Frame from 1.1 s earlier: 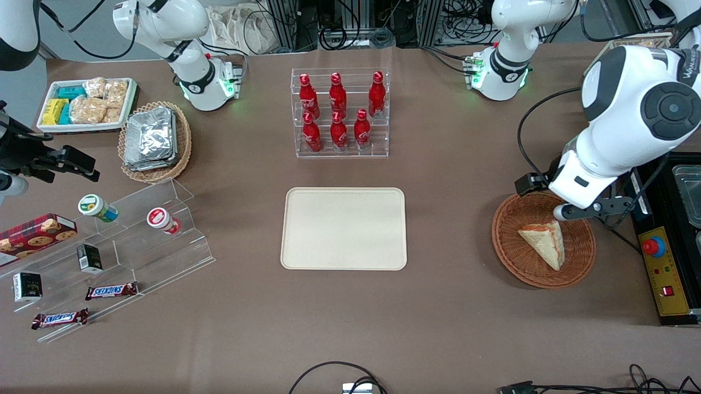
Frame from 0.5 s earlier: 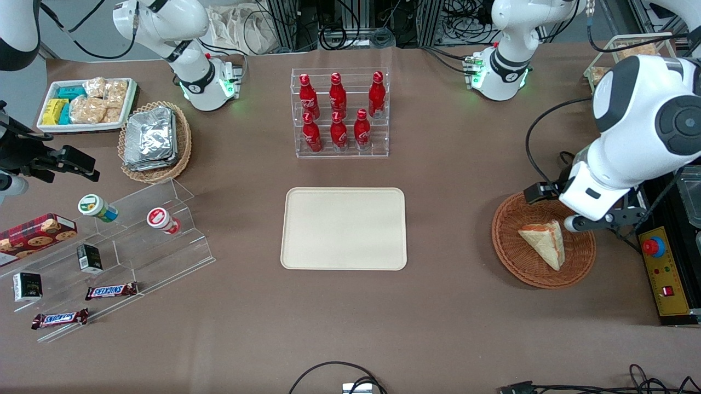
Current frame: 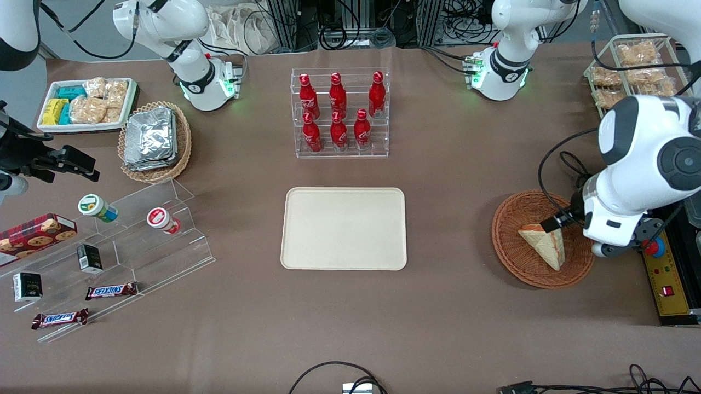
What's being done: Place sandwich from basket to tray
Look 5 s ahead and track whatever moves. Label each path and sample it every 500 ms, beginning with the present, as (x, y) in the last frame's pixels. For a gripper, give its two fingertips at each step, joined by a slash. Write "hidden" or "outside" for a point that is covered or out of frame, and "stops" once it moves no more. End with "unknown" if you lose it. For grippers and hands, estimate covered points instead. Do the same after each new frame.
triangular sandwich: (545, 242) (545, 242) (545, 242) (545, 242) (547, 242) (551, 243) (547, 244) (480, 246) (413, 247) (387, 248) (387, 248)
gripper: (547, 226)/(579, 208) (548, 234)/(569, 210) (548, 240)/(566, 215) (547, 243)/(564, 220) (542, 240)/(556, 221) (547, 239)/(553, 231) (554, 234)/(559, 230) (490, 223)/(497, 222) (410, 235)/(417, 234) (383, 237)/(389, 236) (378, 236)/(404, 232)

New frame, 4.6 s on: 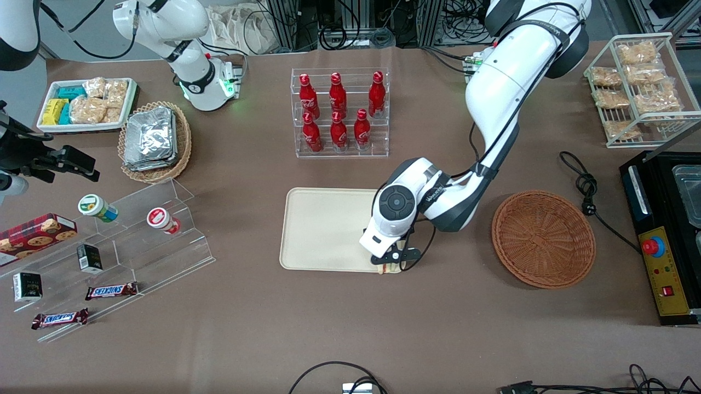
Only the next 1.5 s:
gripper: (382, 239)/(392, 237) (380, 231)/(411, 226) (440, 209)/(475, 203) (515, 199)/(554, 195)

